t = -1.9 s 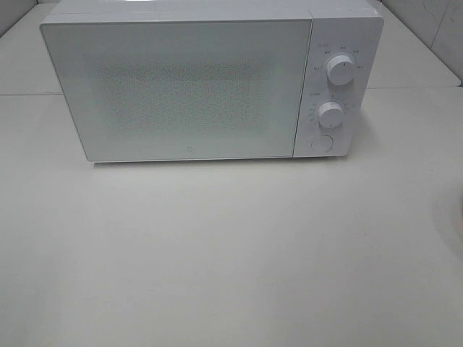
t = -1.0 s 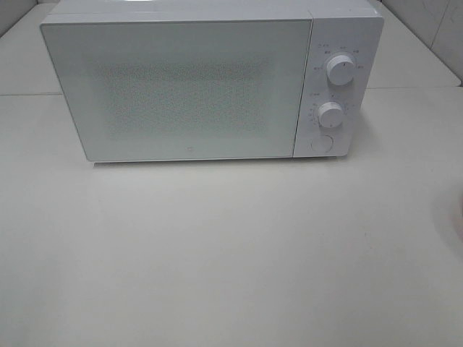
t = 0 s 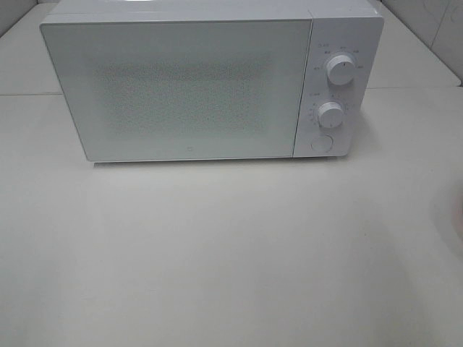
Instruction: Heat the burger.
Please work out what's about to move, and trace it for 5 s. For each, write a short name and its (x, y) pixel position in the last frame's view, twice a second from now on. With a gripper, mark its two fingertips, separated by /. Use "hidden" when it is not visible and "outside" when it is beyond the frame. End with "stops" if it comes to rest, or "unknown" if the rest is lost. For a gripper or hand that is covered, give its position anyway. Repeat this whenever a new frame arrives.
white microwave door: (182, 90) (182, 90) (182, 90) (182, 90) (182, 90) (182, 90) (182, 90) (182, 90) (182, 90) (182, 94) (175, 112)
black robot gripper: outside (448, 184)/(456, 172) (415, 186)/(435, 171) (368, 165)/(375, 155) (348, 156)/(352, 153) (332, 151)/(336, 147) (319, 146)/(322, 142) (316, 145)/(320, 140) stops

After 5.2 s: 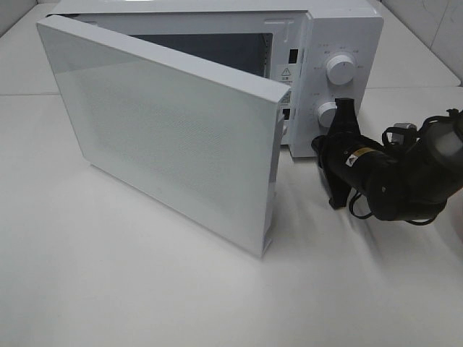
white microwave door: (169, 125) (138, 151) (124, 158) stops
black robot gripper: (313, 145)/(317, 141) (317, 145)/(320, 141) (318, 148)/(321, 144) (324, 153)/(328, 148) (336, 159)/(340, 155) (352, 171)/(357, 166) (370, 215)/(374, 208) (430, 256)/(436, 250) (440, 246)/(447, 240) (442, 238)/(453, 231) (435, 240)/(453, 228)

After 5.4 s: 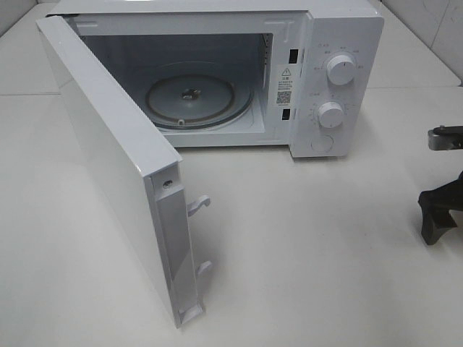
pink plate: hidden hidden hidden hidden (459, 202) (453, 213) (447, 223) (421, 206) (383, 178) (331, 153) (288, 160)
burger: hidden hidden hidden hidden hidden (457, 201) (455, 189) (434, 160) (384, 135) (323, 110) (276, 120)
black robot gripper: (428, 242)/(453, 226) (433, 232)/(456, 220) (438, 222)/(458, 213) (445, 221)/(460, 211) (454, 236)/(461, 215) (456, 242)/(460, 213) (454, 236)/(456, 203) (446, 202)/(447, 172) (421, 168)/(422, 137) (369, 150)/(367, 120) (328, 160)/(324, 131)

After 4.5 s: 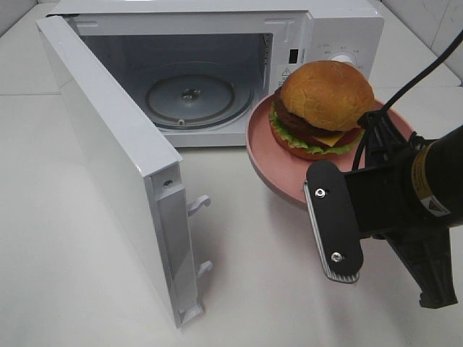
pink plate: (331, 153) (288, 160) (273, 171) (260, 180) (252, 187) (243, 189) (238, 169) (225, 157) (217, 151) (211, 147) (202, 138)
burger: (323, 110) (276, 120) (261, 133) (253, 145) (253, 153) (254, 157) (256, 139) (245, 128) (235, 120) (228, 116) (219, 107)
black robot gripper: (369, 150)/(367, 120) (328, 160)/(324, 131) (311, 170)/(306, 142) (297, 177)/(292, 149) (286, 180)/(281, 152) (277, 178)/(271, 150) (273, 159)/(269, 131) (261, 143)/(257, 116) (250, 136)/(246, 109) (241, 131)/(238, 105) (232, 123)/(229, 99)

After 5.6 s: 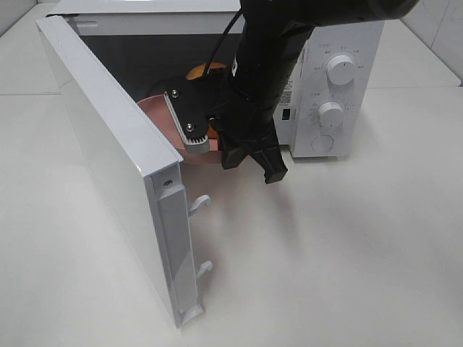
pink plate: (192, 128) (189, 118) (187, 108) (185, 104) (185, 104) (187, 99) (190, 94) stops
burger: (209, 96) (204, 89) (200, 81) (198, 78) (198, 76) (200, 71) (203, 67) stops
black robot gripper: (221, 114)/(218, 91) (216, 106)/(214, 85) (212, 97)/(209, 78) (208, 94)/(206, 75) (205, 93)/(204, 75) (207, 90)/(206, 73) (210, 87)/(208, 71) (211, 87)/(209, 71) (211, 88)/(209, 70) (210, 97)/(208, 68) (209, 106)/(207, 65)

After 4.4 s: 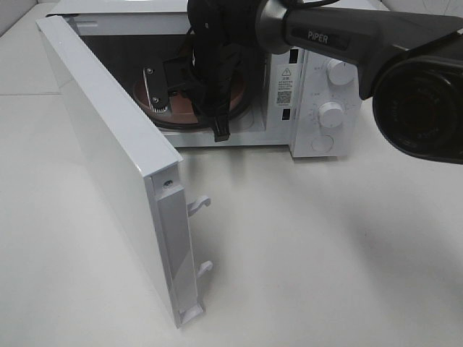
black robot gripper: (211, 95)/(208, 69) (208, 106)/(207, 65) (211, 108)/(209, 65) (216, 114)/(213, 70) (221, 120)/(218, 75) (230, 131)/(226, 85) (256, 143)/(252, 95) (295, 157)/(292, 109) (345, 180)/(347, 132) (396, 202)/(402, 155) outside

